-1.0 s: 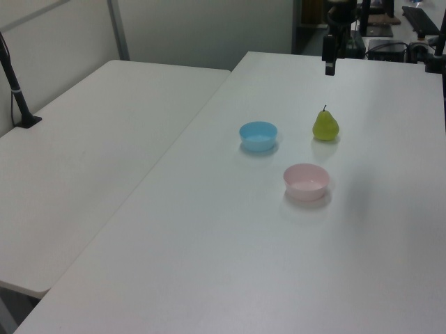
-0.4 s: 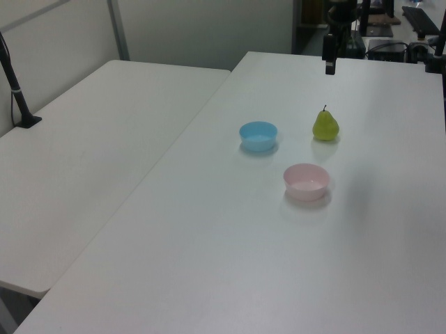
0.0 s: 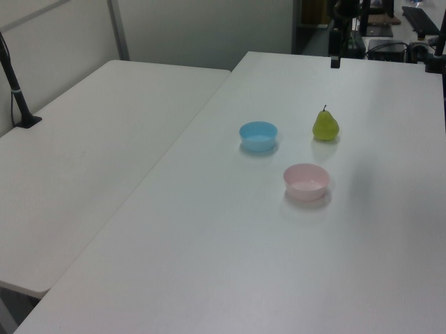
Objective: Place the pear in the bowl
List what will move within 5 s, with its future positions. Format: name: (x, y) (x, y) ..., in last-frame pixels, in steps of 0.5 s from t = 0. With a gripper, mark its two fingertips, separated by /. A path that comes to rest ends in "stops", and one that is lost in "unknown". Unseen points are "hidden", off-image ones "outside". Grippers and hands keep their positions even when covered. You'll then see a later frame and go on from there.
green pear: (325, 127) (325, 127) (325, 127) (325, 126) (325, 125) (329, 106) (326, 93) (312, 121) (308, 151) (302, 172) (302, 177)
gripper: (343, 53)/(335, 68) (344, 55)/(340, 69) (336, 94)/(331, 109) (329, 118)/(326, 133) (328, 122)/(326, 133) (330, 106)/(327, 117) (329, 87)/(325, 98) (316, 117)/(311, 130) (311, 146)/(307, 159) (306, 170)/(303, 184) (305, 170)/(301, 189)

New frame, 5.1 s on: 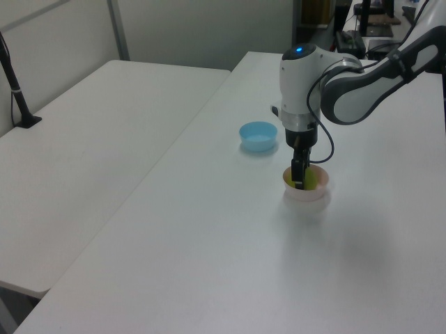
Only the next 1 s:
gripper: (305, 168)/(300, 188) (314, 118)/(309, 137) (332, 53)/(324, 68)

